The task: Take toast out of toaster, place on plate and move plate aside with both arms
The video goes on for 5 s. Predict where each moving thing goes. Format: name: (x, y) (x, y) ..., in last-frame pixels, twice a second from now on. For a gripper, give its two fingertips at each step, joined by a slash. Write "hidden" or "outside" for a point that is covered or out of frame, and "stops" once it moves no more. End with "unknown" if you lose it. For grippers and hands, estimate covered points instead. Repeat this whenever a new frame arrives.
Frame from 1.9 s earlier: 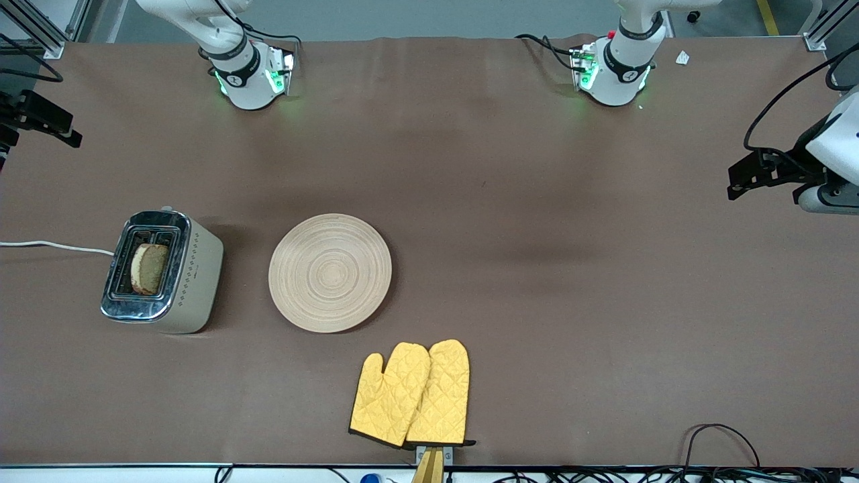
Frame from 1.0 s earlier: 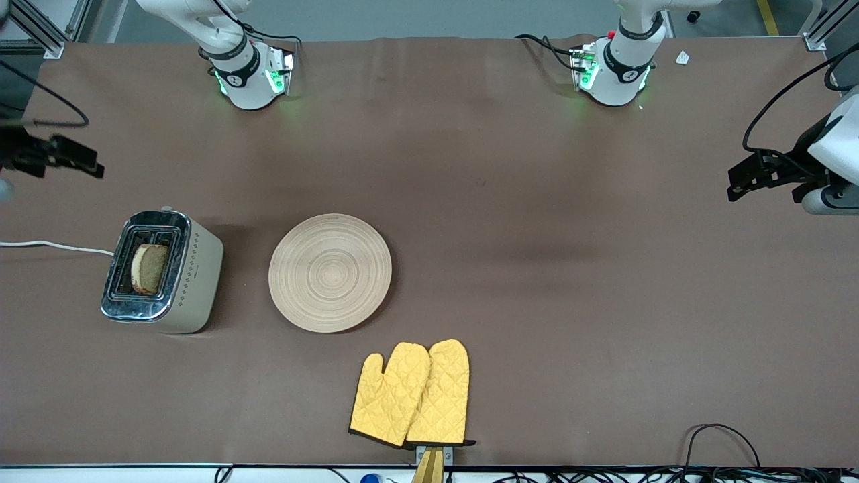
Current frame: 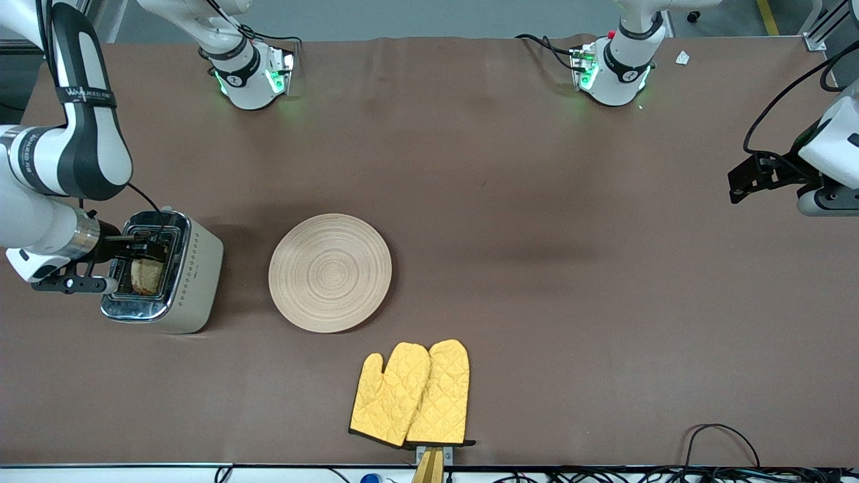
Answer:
slice of toast: (150, 268) (145, 267) (166, 261) (203, 251) (245, 251) (293, 258) (330, 266) (309, 266) stops
robot's right gripper: (127, 258)/(161, 259) (134, 260)/(139, 261) (107, 244)/(111, 244) (151, 230)/(155, 229) (246, 251)/(249, 251) (292, 250)/(295, 250) (312, 256)/(315, 256) (286, 256)/(288, 257) (279, 250)/(282, 250) (276, 250)/(286, 252) (237, 244)/(264, 245)

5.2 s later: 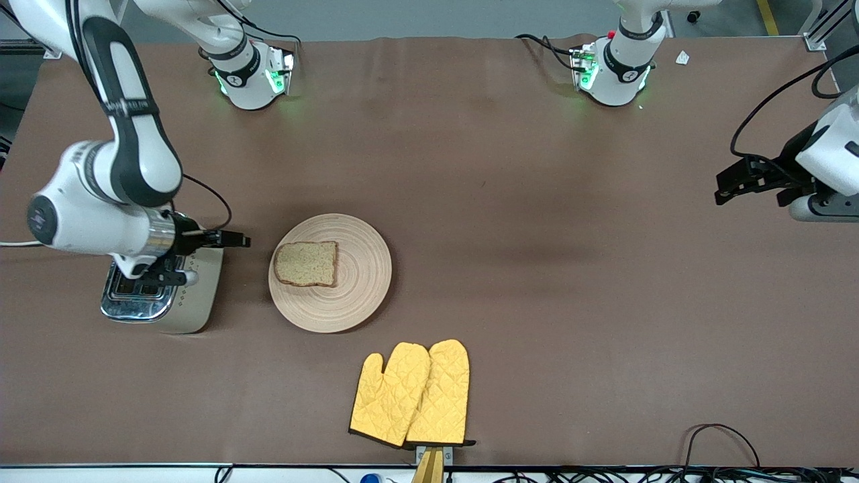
slice of toast: (306, 263) (306, 263) (306, 263) (306, 263) (306, 263) (306, 263) (306, 263) (306, 263) (308, 264) (330, 266) (386, 269)
round wooden plate: (330, 272) (330, 272) (330, 272) (330, 272) (330, 272) (330, 272) (330, 272) (330, 272) (330, 275) (351, 280) (409, 286)
robot's left gripper: (718, 200)/(775, 202) (629, 215)/(670, 221) (523, 243)/(555, 248) (441, 256)/(468, 254) (398, 254)/(424, 251) (387, 264)/(413, 263) (371, 263)/(396, 263) (366, 259)/(383, 259) (373, 263)/(377, 263) (392, 283)/(395, 283) (456, 287)/(458, 287)
robot's right gripper: (215, 244)/(246, 243) (118, 224)/(163, 220) (46, 158)/(101, 155) outside/(57, 129) (7, 148)/(70, 148) stops

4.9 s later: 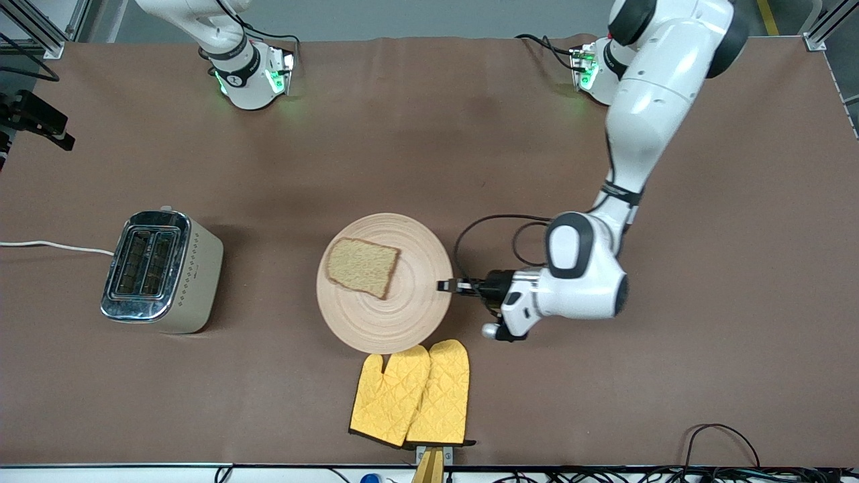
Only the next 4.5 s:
slice of toast: (362, 267) (464, 279) (540, 288) (583, 284) (589, 280) stops
round wooden plate: (385, 283) (488, 295) (566, 303) (609, 299) stops
robot's left gripper: (435, 286)/(438, 287) (554, 303)/(556, 303) (628, 309)/(630, 310) (664, 302)/(664, 303) (664, 294)/(665, 295) (695, 284)/(701, 291) (741, 278)/(772, 295) (724, 236)/(773, 252) (737, 187)/(798, 196) (713, 176)/(775, 187)

